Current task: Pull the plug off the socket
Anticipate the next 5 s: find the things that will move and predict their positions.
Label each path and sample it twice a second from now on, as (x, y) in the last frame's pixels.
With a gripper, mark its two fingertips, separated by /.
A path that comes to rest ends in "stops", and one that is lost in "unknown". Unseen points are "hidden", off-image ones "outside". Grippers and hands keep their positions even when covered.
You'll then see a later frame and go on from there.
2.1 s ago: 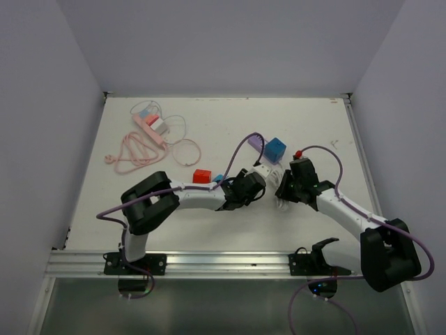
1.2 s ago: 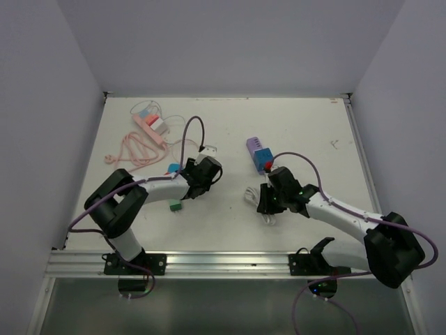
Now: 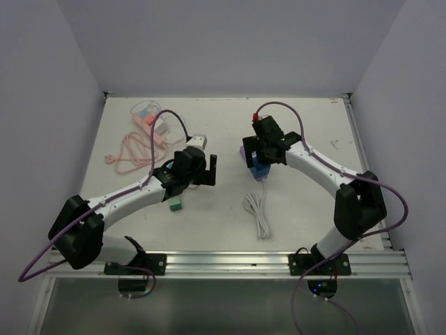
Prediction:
purple power strip: (254, 163) (251, 168) (247, 180) (242, 182) (238, 179) (238, 177) (238, 172) (240, 166) (241, 164) (211, 160) (195, 153)
blue cube plug: (260, 167) (258, 175) (254, 188) (250, 192) (245, 191) (245, 191) (246, 188) (249, 183) (251, 181) (257, 179) (258, 181)
bundled white cord: (258, 215) (254, 222) (246, 237) (242, 243) (239, 245) (238, 245) (236, 241) (235, 235) (235, 232) (222, 212) (220, 200)
robot's left gripper: (191, 172)/(214, 175) (191, 177)/(214, 181) (202, 172)/(224, 172) (222, 179)/(242, 175) (233, 178)/(241, 177) (232, 174)/(239, 174) (232, 168)/(239, 170) (233, 160)/(241, 162) (234, 158)/(242, 160) (207, 147)/(215, 148) (186, 146)/(194, 146)
robot's right gripper: (251, 163)/(274, 158) (250, 168)/(265, 164) (251, 189)/(265, 185) (246, 193)/(259, 190) (243, 191)/(255, 189) (243, 192)/(254, 190) (244, 191)/(255, 188) (247, 186)/(258, 182) (249, 185)/(261, 180) (255, 186)/(267, 181) (254, 184)/(267, 179)

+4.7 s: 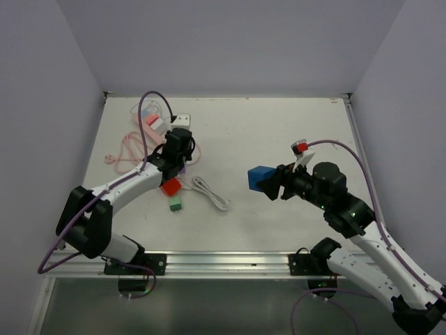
purple power strip: (181, 156) (203, 151) (258, 177) (266, 180) (265, 181) (264, 182) (263, 182) (263, 182) (280, 171) (297, 155) (307, 146)
blue cube plug: (261, 179) (256, 182) (262, 179) (253, 186) (242, 192) (229, 193) (219, 187) (225, 186) stops
bundled white cord: (209, 193) (226, 205) (237, 236) (233, 232) (233, 232) (233, 232) (233, 232) (233, 232) (247, 217) (263, 196) (272, 183)
robot's left gripper: (178, 147)/(186, 148) (201, 147)/(208, 148) (258, 171)/(263, 173) (258, 172)/(273, 177) (205, 144)/(226, 146) (171, 161)/(195, 161) (167, 163)/(192, 163) (168, 162)/(192, 162) (164, 160)/(189, 161) (160, 160)/(185, 159) (151, 151)/(174, 146)
robot's right gripper: (258, 182)/(270, 177) (255, 185)/(268, 180) (260, 182)/(274, 177) (253, 189)/(266, 183) (244, 196)/(256, 190) (224, 194)/(235, 191) (217, 184)/(235, 178) (245, 183)/(268, 182) (268, 182)/(281, 184) (284, 154)/(296, 156) (289, 141)/(310, 145)

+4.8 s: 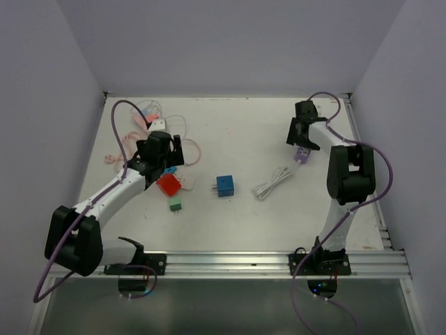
pink power strip: (149, 131) (149, 131) (150, 130) (153, 129) (187, 119) (230, 121) (243, 152) (245, 153) (245, 150) (244, 144) (244, 139)
white charger plug: (160, 126) hidden hidden (164, 126) (196, 120) (238, 127) (248, 162) (249, 162) (250, 158) (250, 152) (251, 147)
pink square plug: (153, 121) (153, 121) hidden (161, 118) (196, 112) (242, 120) (255, 157) (256, 157) (257, 151) (257, 144) (257, 138)
small peach charger: (148, 118) hidden hidden hidden hidden (244, 114) (259, 152) (261, 152) (261, 147) (260, 139) (259, 133)
small pale blue charger: (144, 114) hidden hidden hidden hidden (249, 110) (265, 151) (267, 151) (266, 145) (265, 136) (264, 129)
robot's left gripper: (154, 158)/(178, 155) (142, 136)/(164, 127) (147, 139)/(162, 132) (155, 140)/(160, 137) (184, 127)/(190, 126) (236, 130)/(242, 132) (235, 163)/(240, 166) (236, 163)/(241, 165) (236, 160)/(242, 162) (237, 154)/(243, 156) (238, 150)/(244, 152)
robot's right gripper: (294, 145)/(312, 148) (269, 146)/(290, 149) (258, 166)/(279, 167) (260, 170)/(280, 171) (263, 170)/(284, 171) (271, 173)/(291, 173) (266, 176)/(285, 175) (262, 175)/(281, 179) (255, 164)/(272, 173) (250, 146)/(261, 163) (246, 141)/(251, 152)

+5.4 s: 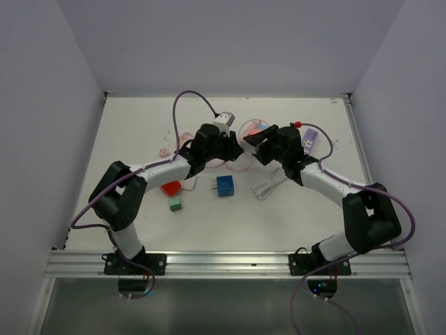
blue cube plug: (225, 186) (225, 186) (225, 186) (225, 186) (225, 186) (216, 188) (205, 192) (199, 194) stops
pink power strip: (242, 137) (242, 137) (245, 138) (228, 133) (215, 128) (217, 128) (220, 130) (223, 132) (226, 136) (229, 141) (233, 146)
white charger plug: (249, 146) (249, 147) (251, 147) (256, 150) (248, 164) (236, 179) (225, 192) (220, 199) stops
pink square plug: (255, 137) (254, 137) (257, 138) (242, 133) (228, 127) (228, 127) (231, 129) (234, 131) (238, 137) (241, 143) (244, 149)
small peach charger: (258, 132) (257, 133) (260, 133) (243, 128) (229, 121) (230, 122) (234, 124) (237, 126) hidden hidden hidden
small pale blue charger: (263, 128) (261, 129) (265, 130) (249, 125) (233, 119) (235, 120) (240, 122) (242, 124) hidden hidden hidden
robot's left gripper: (238, 149)/(243, 151) (235, 149)/(240, 150) (236, 148)/(241, 149) (225, 143)/(231, 144) (208, 135)/(214, 135) (212, 136)/(218, 137) (213, 137)/(219, 138) (215, 140)/(221, 141) (220, 142)/(225, 143) (223, 147)/(228, 148) (225, 151)/(230, 153)
robot's right gripper: (245, 139)/(251, 150) (244, 141)/(250, 152) (247, 141)/(252, 152) (251, 144)/(256, 155) (241, 153)/(249, 162) (236, 178)/(247, 181) (211, 185)/(223, 183) (221, 177)/(235, 175) (235, 148)/(250, 148) (239, 143)/(253, 142) (242, 143)/(251, 141)

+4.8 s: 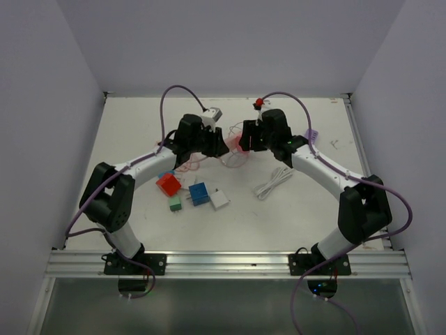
pink power strip: (231, 143) (232, 147) (231, 148) (229, 148) (216, 135) (217, 131) (220, 135) (225, 141) (230, 143) stops
white charger plug: (220, 199) (220, 199) (220, 199) (220, 199) (220, 199) (216, 202) (208, 207) stops
pink square plug: (242, 146) (244, 150) (243, 152) (243, 154) (243, 162) (227, 188) (231, 200) (236, 203) stops
small peach charger: hidden hidden hidden hidden (226, 131) (229, 130) (233, 134) hidden hidden (247, 146) (246, 148)
robot's left gripper: (224, 148)/(229, 150) (224, 152)/(229, 154) (222, 152)/(227, 154) (220, 152)/(225, 155) (204, 140)/(210, 142) (209, 138)/(214, 140) (210, 143)/(215, 144) (216, 146)/(220, 148) (222, 149)/(227, 152) stops
robot's right gripper: (240, 143)/(253, 141) (241, 147)/(248, 145) (241, 151)/(244, 150) (242, 153)/(245, 152) (245, 162)/(248, 160) (226, 187)/(228, 186) (224, 180)/(234, 175) (233, 152)/(246, 146) (240, 140)/(254, 135) (242, 143)/(253, 139) (241, 146)/(251, 142)

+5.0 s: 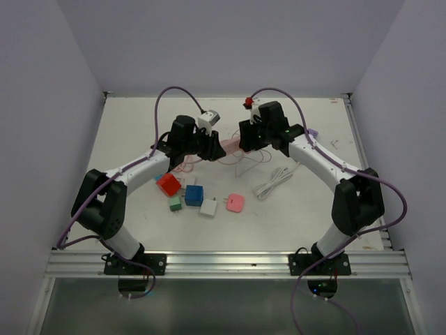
pink power strip: (231, 146) (233, 143) (236, 138) (239, 137) (240, 138) (239, 139) (237, 141) (233, 144) (229, 145) stops
small peach charger: (246, 149) (248, 144) (250, 138) (253, 135) (254, 136) (253, 137) (250, 138) (244, 138) (240, 138) stops
small pale blue charger: hidden hidden (260, 134) (261, 133) hidden hidden (255, 131) (250, 129) (245, 129) (242, 129) (240, 128)
robot's left gripper: (221, 151)/(226, 153) (222, 149)/(226, 151) (223, 143)/(228, 145) (232, 144)/(237, 146) (231, 144)/(237, 147) (230, 146)/(236, 148) (228, 147)/(240, 152) (227, 145)/(242, 152) (228, 143)/(240, 149) (228, 146)/(233, 149) (228, 146)/(233, 148)
robot's right gripper: (240, 146)/(251, 142) (238, 142)/(255, 138) (244, 137)/(261, 147) (249, 130)/(259, 144) (256, 131)/(263, 143) (254, 131)/(259, 141) (252, 133)/(257, 142) (246, 133)/(253, 139) (240, 135)/(247, 141) (237, 136)/(244, 141) (233, 134)/(244, 140)

